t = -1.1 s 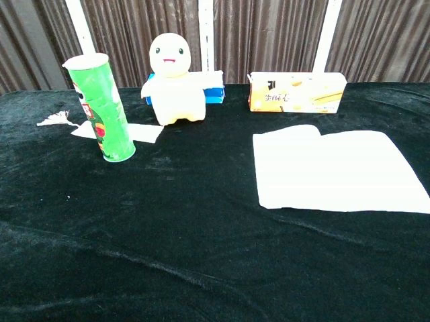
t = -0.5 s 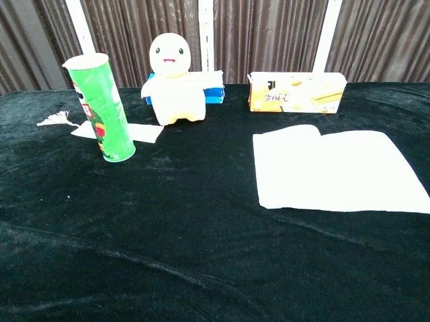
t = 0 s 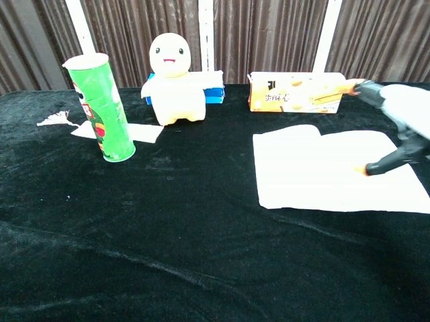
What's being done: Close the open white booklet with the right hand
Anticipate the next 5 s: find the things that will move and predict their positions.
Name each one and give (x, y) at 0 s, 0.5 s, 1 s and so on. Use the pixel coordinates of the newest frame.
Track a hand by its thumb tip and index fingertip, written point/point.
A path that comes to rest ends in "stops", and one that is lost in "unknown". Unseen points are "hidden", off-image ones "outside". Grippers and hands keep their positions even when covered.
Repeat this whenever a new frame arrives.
white booklet: (335, 170) (335, 170) (335, 170) (335, 170) (336, 170) (338, 167) (340, 164) (355, 155) (377, 149) (393, 140) (397, 146)
right robot hand: (355, 168)/(335, 88) (311, 192)/(299, 119) (301, 204)/(296, 136) (292, 210)/(291, 148) (288, 210)/(289, 149) (292, 205)/(295, 145) (294, 203)/(297, 146) (314, 170)/(320, 124) (349, 147)/(363, 92) (405, 139)/(429, 68) outside

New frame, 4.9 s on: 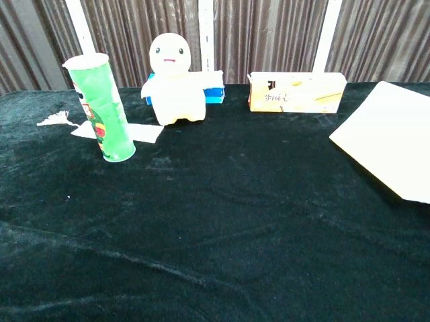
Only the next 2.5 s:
white booklet: (397, 145) (398, 148) (405, 159) (407, 166) (408, 171) (408, 171)

